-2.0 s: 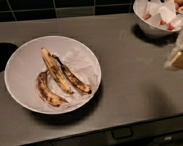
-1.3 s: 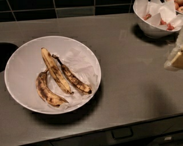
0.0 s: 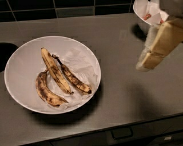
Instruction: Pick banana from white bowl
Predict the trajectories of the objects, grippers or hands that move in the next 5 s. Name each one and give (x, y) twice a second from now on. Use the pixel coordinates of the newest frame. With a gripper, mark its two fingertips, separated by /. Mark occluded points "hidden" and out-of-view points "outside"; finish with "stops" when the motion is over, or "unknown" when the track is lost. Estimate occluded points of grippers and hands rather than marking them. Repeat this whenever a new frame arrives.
robot gripper: (141, 69)/(156, 0) (132, 70)/(144, 0) (129, 70)/(140, 0) (122, 70)/(129, 3) (103, 71)/(97, 13) (97, 72)/(92, 15) (81, 74)/(79, 21) (69, 72)/(69, 24) (60, 72)/(63, 25) (52, 72)/(59, 26) (44, 73)/(56, 27)

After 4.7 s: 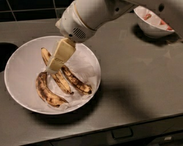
robot gripper: (50, 72)/(58, 26) (42, 73)/(55, 27) (33, 74)/(53, 29) (33, 77)/(55, 32) (30, 79)/(57, 36) (28, 82)/(59, 40) (27, 85)/(59, 43) (27, 86)/(60, 44) (26, 85)/(60, 44) (28, 85)/(62, 45) (29, 84)/(63, 46)

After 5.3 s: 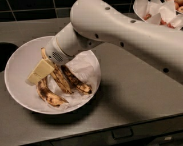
long yellow spotted banana: (56, 71) (56, 71) (56, 71) (56, 71) (56, 71) (56, 71) (56, 71) (56, 72) (56, 73) (55, 74) (54, 75)
robot gripper: (29, 84)/(63, 46) (29, 82)/(63, 46) (28, 82)/(62, 46) (28, 81)/(62, 48) (27, 81)/(62, 48) (26, 80)/(60, 48) (25, 78)/(59, 48) (29, 77)/(57, 52) (35, 75)/(55, 57) (41, 72)/(51, 62) (43, 70)/(49, 64)

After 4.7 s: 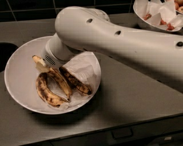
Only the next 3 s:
long yellow spotted banana: (54, 75) (54, 75) (54, 72) (54, 66) (53, 58) (51, 54) (45, 45)
robot gripper: (43, 70)/(49, 64) (43, 70)/(49, 64) (43, 67)/(50, 61) (44, 61)/(51, 55) (45, 52)/(53, 47) (43, 49)/(51, 44) (37, 39)/(46, 34)

